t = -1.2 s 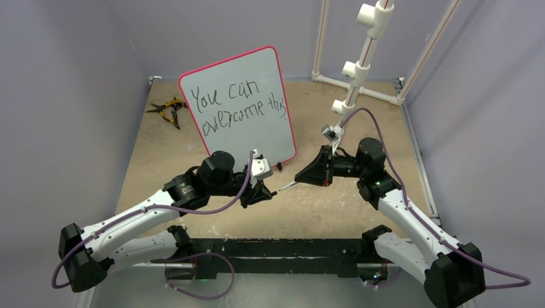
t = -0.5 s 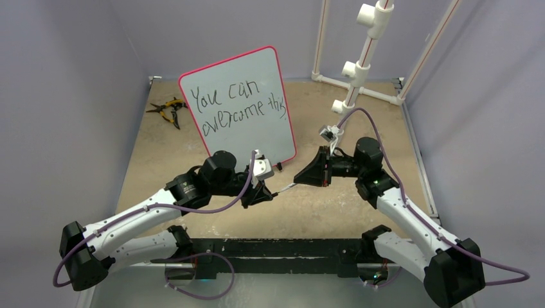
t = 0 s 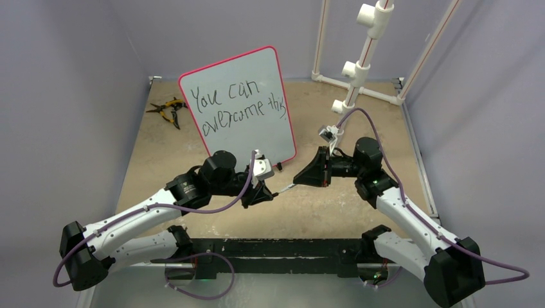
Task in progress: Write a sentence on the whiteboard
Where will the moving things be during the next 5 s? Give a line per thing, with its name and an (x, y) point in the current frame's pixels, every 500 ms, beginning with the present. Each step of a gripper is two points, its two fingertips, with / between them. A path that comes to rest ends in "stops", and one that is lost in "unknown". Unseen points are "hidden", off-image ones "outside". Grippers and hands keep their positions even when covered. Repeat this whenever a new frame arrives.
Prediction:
white marker pen: (292, 185) (292, 185) (292, 186) (294, 187) (296, 188) (296, 191) (296, 191) (296, 190) (294, 191) (291, 194) (290, 196)
robot's left gripper: (272, 195)/(273, 198) (273, 195)/(274, 197) (275, 192)/(276, 195) (279, 192)/(279, 195) (282, 193)/(282, 196) (280, 187)/(284, 201) (279, 190)/(283, 206) (284, 200)/(285, 202) (281, 203)/(281, 205) stops
robot's right gripper: (293, 179)/(293, 178) (293, 180)/(293, 179) (293, 180)/(293, 179) (293, 183)/(293, 182) (293, 185)/(293, 184) (293, 187)/(293, 186) (293, 188)/(293, 187) (293, 187)/(293, 186) (287, 190)/(287, 189) (285, 193)/(285, 192) (284, 195)/(284, 194)

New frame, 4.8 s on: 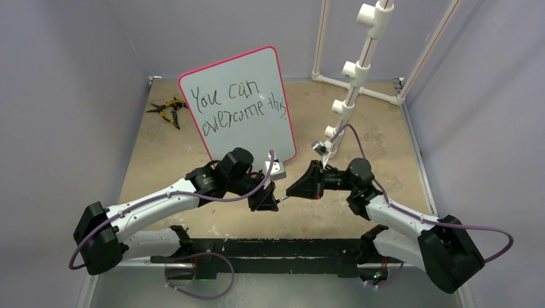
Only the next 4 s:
white marker pen: (291, 195) (289, 197) (287, 198) (285, 198) (281, 187) (274, 186) (276, 192) (277, 199) (278, 204)
black marker cap: (277, 202) (274, 204) (272, 206) (270, 207) (269, 195) (267, 196) (269, 203) (270, 211) (272, 217)
robot's left gripper: (279, 205)/(279, 207) (277, 207)/(277, 209) (275, 209)/(276, 211) (273, 212)/(273, 214) (274, 196)/(276, 198) (265, 203)/(267, 204) (257, 200)/(268, 206) (254, 149)/(270, 155) (216, 93)/(241, 97)
robot's right gripper: (285, 193)/(285, 193) (283, 196)/(283, 195) (280, 199)/(280, 198) (277, 200)/(277, 200) (274, 187)/(282, 180) (286, 171)/(304, 166) (308, 159)/(329, 161) (325, 144)/(349, 147) (356, 116)/(385, 121)

